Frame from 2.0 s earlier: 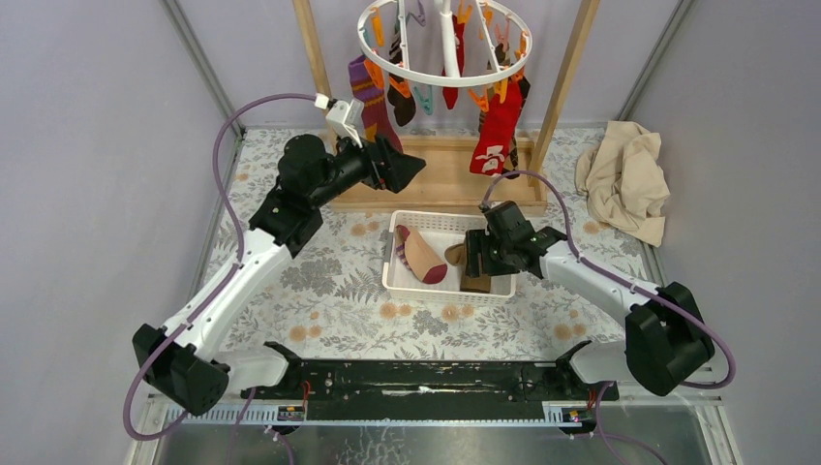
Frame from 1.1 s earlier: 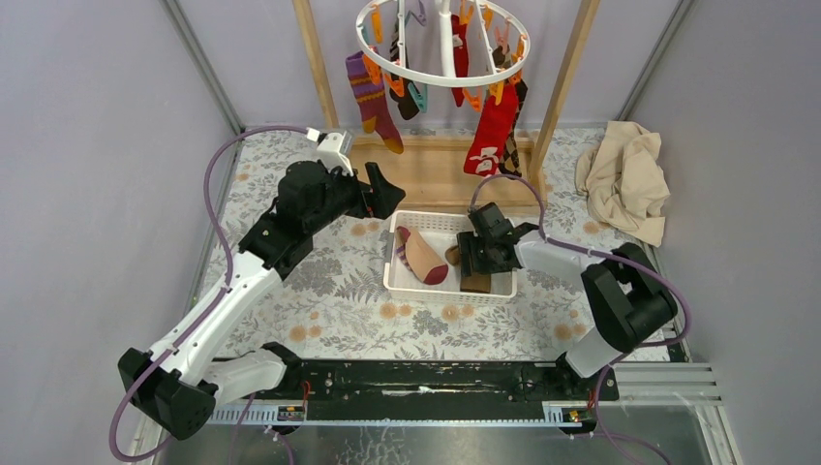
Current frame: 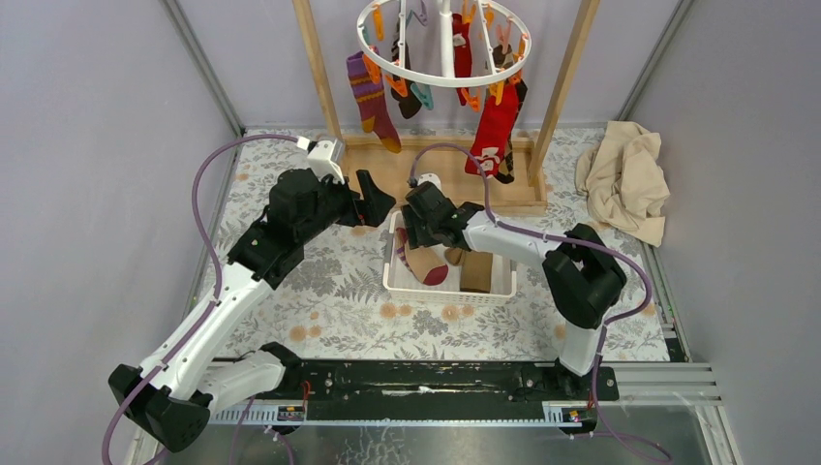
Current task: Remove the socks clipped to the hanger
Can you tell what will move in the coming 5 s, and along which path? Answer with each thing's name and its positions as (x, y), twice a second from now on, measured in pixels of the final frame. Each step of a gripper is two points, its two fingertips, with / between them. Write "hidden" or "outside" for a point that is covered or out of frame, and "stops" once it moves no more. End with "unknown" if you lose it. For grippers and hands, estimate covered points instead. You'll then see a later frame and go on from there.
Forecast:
red Santa sock: (493, 132) (489, 135) (489, 134) (489, 134) (489, 134) (491, 132) (489, 127) (488, 128) (491, 136) (488, 147) (482, 152)
robot's left gripper: (362, 195)/(395, 199) (361, 197)/(395, 201) (359, 195)/(394, 199) (366, 196)/(400, 199) (366, 195)/(399, 198) (366, 197)/(399, 200) (366, 197)/(399, 201) (368, 198)/(402, 202) (391, 199)/(422, 206) (427, 180)/(457, 190) (443, 178)/(470, 187)
robot's right gripper: (413, 240)/(433, 235) (412, 250)/(425, 246) (412, 245)/(437, 236) (454, 223)/(479, 222) (468, 189)/(483, 192) (466, 170)/(487, 176) (464, 163)/(483, 169) (476, 158)/(477, 158) (481, 176)/(481, 176) (479, 197)/(479, 197) (476, 198)/(476, 198)

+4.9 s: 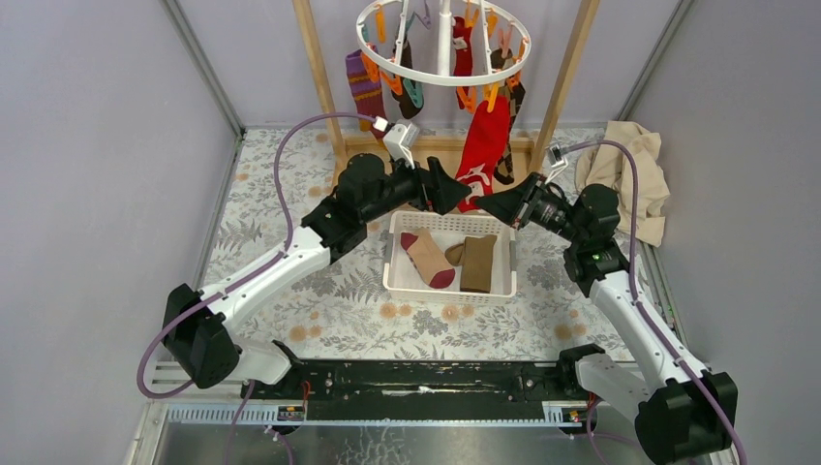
red Santa sock: (484, 153) (473, 150) (439, 149) (436, 150) (433, 150) (442, 154) (441, 160) (442, 160) (442, 160) (443, 163) (445, 180)
brown argyle sock: (508, 134) (502, 136) (485, 141) stops
brown and beige striped sock: (499, 92) (511, 100) (509, 108) stops
purple striped sock: (368, 100) (372, 93) (378, 81) (383, 77) stops
dark brown sock: (407, 78) (418, 71) (428, 67) stops
red patterned sock: (462, 62) (476, 62) (489, 68) (492, 72) stops
robot's left gripper: (442, 177)/(470, 186) (441, 182)/(468, 191) (406, 174)/(438, 183) (376, 174)/(411, 180) (394, 144)/(429, 149) (419, 122)/(453, 128) (427, 107)/(461, 112) (428, 101)/(457, 106) (432, 92)/(455, 96) (438, 91)/(453, 94) (442, 92)/(450, 93)
robot's right gripper: (476, 199)/(477, 199) (470, 195)/(471, 195) (436, 193)/(436, 193) (398, 187)/(398, 187) (414, 193)/(414, 192) (430, 196)/(431, 195) (435, 203)/(436, 203) stops

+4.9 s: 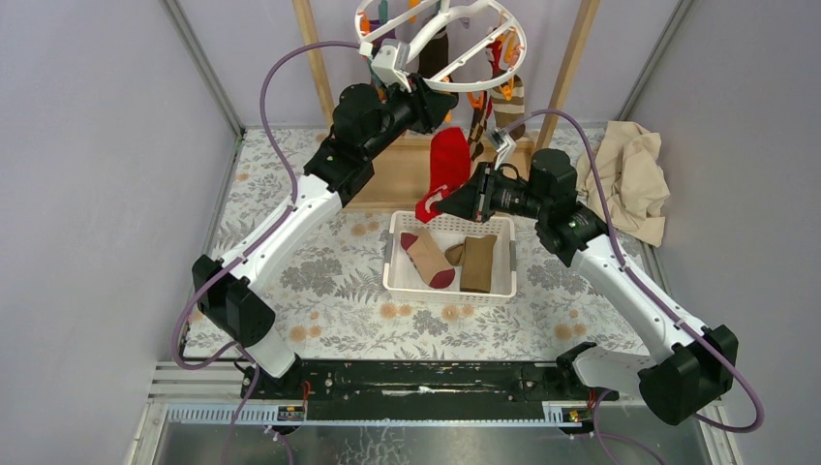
red Santa sock: (445, 171) (445, 204) (445, 237) (441, 256) stops
brown argyle sock: (480, 141) (484, 141) (487, 142) (492, 146) (496, 148) (496, 148) (495, 148) (495, 148) (495, 147) (494, 146) (495, 140)
purple striped sock: (386, 71) (384, 74) (380, 80) (377, 90) stops
dark brown sock: (435, 67) (432, 67) (427, 67) (423, 70) stops
red patterned sock: (495, 76) (493, 72) (487, 69) (481, 67) stops
robot's left gripper: (442, 92)/(450, 93) (431, 92)/(459, 96) (416, 117)/(449, 123) (400, 142)/(432, 149) (391, 160)/(423, 168) (384, 167)/(417, 174) (381, 175)/(413, 182) (380, 175)/(413, 182) stops
robot's right gripper: (437, 205)/(437, 205) (437, 214)/(437, 214) (435, 228)/(435, 228) (420, 253)/(421, 253) (433, 265)/(446, 263) (432, 240)/(448, 236) (429, 263)/(444, 258) (428, 237)/(450, 231) (475, 212)/(498, 213) (488, 187)/(509, 190) (481, 154)/(488, 154)

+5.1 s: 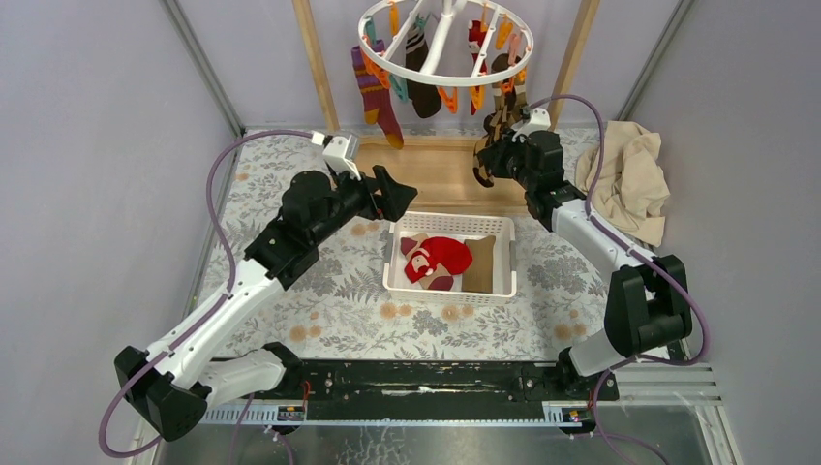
brown argyle sock: (495, 139) (499, 139) (497, 133) (495, 132) (496, 134) (488, 137) (472, 140) (462, 148) (455, 154) (451, 157) (446, 159)
brown and beige striped sock: (508, 96) (507, 95) (503, 89) (494, 85) (499, 88) (507, 94) (513, 106) (510, 116) (508, 121) stops
purple striped sock: (376, 95) (375, 99) (376, 106) (375, 110) (375, 107) (374, 99) (378, 88) (386, 80) stops
dark brown sock: (421, 73) (417, 77) (413, 83) (402, 81) (406, 81) (415, 78) (427, 75) (436, 73) stops
red patterned sock: (477, 64) (475, 66) (467, 64) (456, 65) (462, 64) (472, 65) (486, 69) (494, 75) stops
robot's left gripper: (385, 182)/(417, 189) (396, 185)/(427, 192) (424, 176)/(451, 184) (444, 162)/(469, 171) (467, 157)/(470, 158) (464, 162)/(464, 162) (447, 155)/(447, 155) (442, 164)/(442, 164) (437, 167)/(438, 167) stops
robot's right gripper: (481, 153)/(484, 153) (486, 155)/(486, 155) (476, 149)/(476, 149) (475, 148)/(475, 148) (475, 151)/(475, 151) (477, 159)/(479, 164) (503, 152)/(515, 153) (508, 125)/(524, 121) (486, 106)/(507, 94) (470, 113)/(491, 101) (460, 107)/(479, 95)

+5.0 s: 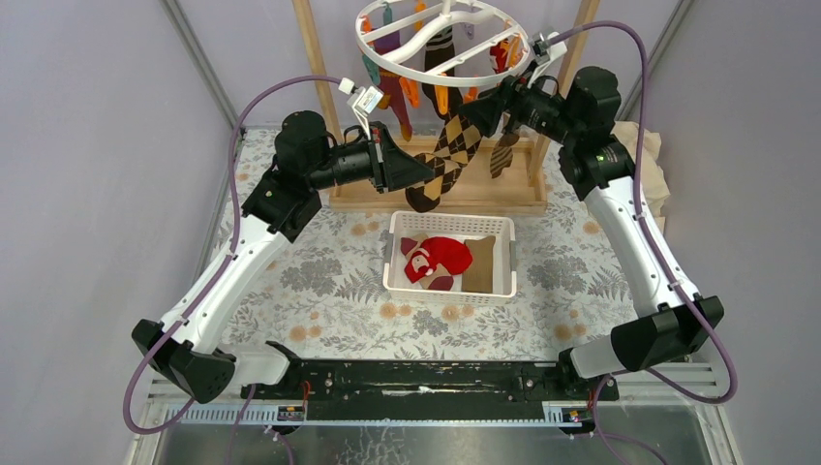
brown argyle sock: (446, 159) (429, 187) (418, 205) (435, 193) (458, 224) (467, 251) (473, 272) stops
brown and beige striped sock: (507, 126) (505, 124) (505, 119) (510, 106) (507, 99) (502, 91) (498, 85) (504, 85) (507, 97) stops
purple striped sock: (391, 81) (390, 80) (387, 83) (379, 97) (374, 105) (376, 112) (377, 117) (376, 111) stops
dark brown sock: (441, 73) (439, 72) (435, 73) (425, 80) (417, 83) (411, 87) (405, 89) (408, 87) (415, 85) stops
red patterned sock: (498, 80) (495, 79) (492, 77) (481, 71) (473, 69) (463, 69) (454, 68) (465, 67) stops
robot's left gripper: (433, 170)/(433, 170) (432, 172)/(432, 173) (432, 172)/(432, 172) (434, 173)/(435, 173) (467, 213)/(468, 213) (472, 248)/(488, 253) (445, 236)/(474, 245) (409, 252)/(439, 260) (404, 264)/(434, 273) (391, 266)/(421, 274) (382, 271)/(411, 277)
robot's right gripper: (459, 107)/(478, 95) (462, 95)/(471, 90) (460, 96)/(470, 91) (467, 138)/(493, 130) (490, 188)/(520, 186) (493, 217)/(522, 218) (489, 231)/(517, 231) (487, 247)/(514, 248) (480, 245)/(506, 247) (486, 263)/(514, 267) (500, 277)/(526, 283)

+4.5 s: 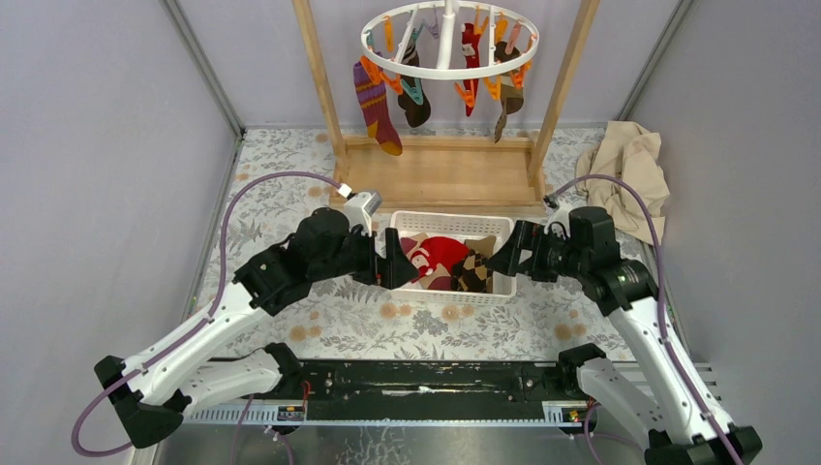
brown and beige striped sock: (509, 90) (509, 92) (508, 95) (508, 96) (508, 93) (507, 96) (508, 94) (509, 94) (510, 92) (508, 97) (495, 111)
dark brown sock: (414, 85) (415, 84) (416, 84) (416, 84) (415, 84) (416, 84) (415, 84) (416, 84) (416, 80) (418, 79) (426, 73)
robot's left gripper: (391, 266)/(420, 274) (381, 272)/(410, 277) (371, 283)/(399, 286) (368, 280)/(397, 282) (379, 278)/(410, 280) (385, 275)/(417, 280) (389, 275)/(421, 281) (395, 273)/(428, 279) (397, 273)/(429, 278) stops
robot's right gripper: (487, 263)/(514, 267) (500, 278)/(526, 283) (503, 290)/(529, 296) (498, 282)/(525, 290) (489, 255)/(516, 264) (480, 185)/(506, 196) (500, 143)/(511, 149) (495, 111)/(520, 121) (503, 99)/(508, 101) (514, 102)/(514, 102) (487, 118)/(487, 118)

